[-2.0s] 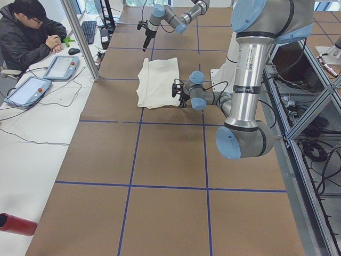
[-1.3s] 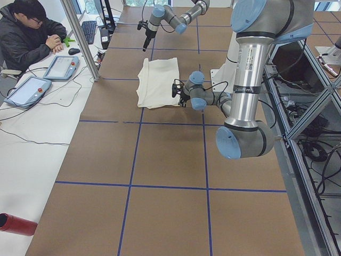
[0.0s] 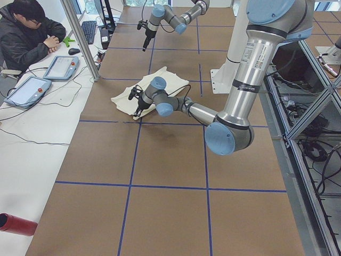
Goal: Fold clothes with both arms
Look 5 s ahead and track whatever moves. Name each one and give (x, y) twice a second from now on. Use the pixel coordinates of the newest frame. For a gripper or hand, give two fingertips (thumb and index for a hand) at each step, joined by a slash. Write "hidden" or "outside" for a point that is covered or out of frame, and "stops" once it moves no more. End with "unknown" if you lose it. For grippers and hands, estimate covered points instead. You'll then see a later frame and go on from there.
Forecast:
cream cloth garment: (150, 93) (144, 96) (139, 99) stops
hand on the left: (56, 38)/(59, 41) (61, 40)/(65, 43) (67, 42)/(70, 44) (69, 42)/(73, 44) (67, 40)/(71, 42) (65, 38)/(69, 40) (61, 37)/(64, 39) (57, 37)/(60, 39) (58, 36)/(62, 38) stops
hand on the right: (58, 45)/(57, 50) (61, 41)/(62, 45) (65, 37)/(67, 41) (68, 34)/(71, 38) stops
robot's left gripper: (136, 116)/(136, 116) (105, 114)/(105, 114) (104, 114)/(107, 111) (112, 112)/(119, 103) (115, 112)/(122, 102) stops
robot's right gripper: (144, 51)/(147, 45) (144, 50)/(147, 44) (146, 53)/(149, 47) (142, 66)/(146, 61) (142, 79)/(145, 74) (144, 82)/(147, 78) (146, 83)/(148, 80) stops

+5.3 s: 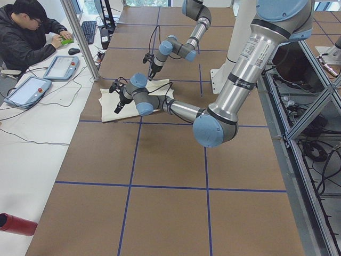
cream cloth garment: (136, 100) (149, 87) (152, 83) (155, 82) (157, 80) stops
robot's right gripper: (150, 80)/(150, 80) (160, 68)/(160, 68) (171, 65)/(171, 64) (173, 65)/(174, 62) (182, 69)/(180, 62) (187, 70)/(183, 63) (187, 70)/(184, 65) (186, 67)/(186, 67) (186, 64)/(186, 64) (187, 62)/(187, 62) (188, 63)/(187, 59)

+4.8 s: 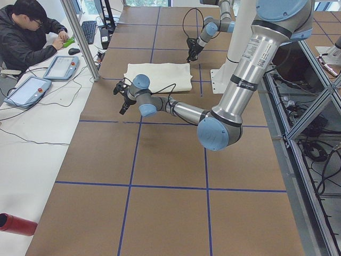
robot's left gripper: (122, 113)/(128, 102) (124, 110)/(130, 99) (152, 97)/(154, 84) (177, 89)/(174, 80) (187, 89)/(184, 82) (189, 90)/(187, 83) (190, 90)/(187, 84) (188, 87)/(188, 86) stops
robot's right gripper: (188, 62)/(187, 61) (190, 63)/(188, 57) (187, 59)/(187, 56) (179, 54)/(182, 53) (178, 53)/(181, 52) (178, 53)/(181, 52) (178, 53)/(181, 52) (178, 56)/(182, 55) (180, 63)/(184, 61) (180, 68)/(185, 65) (182, 70)/(186, 67)

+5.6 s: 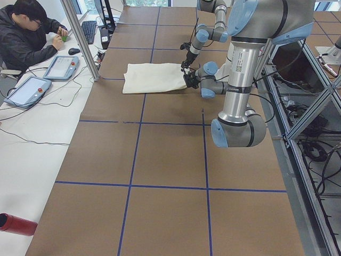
cream cloth garment: (157, 78) (157, 78) (159, 77) (162, 76) (166, 77) (170, 77) (168, 78) (166, 79) stops
robot's left gripper: (188, 83)/(188, 83) (188, 83)/(188, 83) (189, 80)/(189, 80) (194, 65)/(194, 64) (197, 64)/(197, 63) (188, 65)/(188, 65) (173, 70)/(173, 69) (160, 75)/(160, 75) (154, 81)/(154, 80) (153, 82)/(153, 81) (155, 83)/(155, 74)
robot's right gripper: (182, 71)/(186, 69) (183, 71)/(183, 71) (182, 67)/(182, 67) (189, 54)/(189, 54) (193, 51)/(193, 51) (177, 54)/(178, 54) (167, 58)/(167, 58) (159, 65)/(159, 65) (156, 67)/(156, 67) (154, 68)/(157, 67) (157, 68)/(161, 63)

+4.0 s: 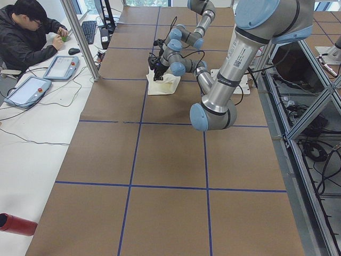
robot's left gripper: (154, 81)/(154, 80) (153, 82)/(153, 81) (155, 83)/(155, 75) (155, 84)/(156, 73) (155, 83)/(156, 72) (155, 83)/(157, 72) (156, 83)/(157, 73) (156, 84)/(157, 73) (161, 86)/(162, 74) (168, 85)/(169, 73) (172, 86)/(173, 75)
robot's right gripper: (156, 67)/(156, 67) (155, 68)/(157, 67) (156, 68)/(161, 63) (163, 72)/(165, 66) (156, 73)/(158, 65) (143, 63)/(145, 55) (139, 60)/(142, 53) (143, 67)/(147, 61) (143, 65)/(146, 60) stops

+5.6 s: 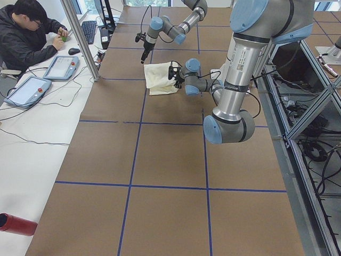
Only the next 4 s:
robot's left gripper: (175, 86)/(175, 80) (178, 86)/(178, 83) (180, 89)/(180, 89) (181, 90)/(181, 89) (181, 92)/(182, 82) (180, 86)/(181, 73) (179, 86)/(178, 75) (179, 92)/(178, 81) (180, 93)/(179, 81)

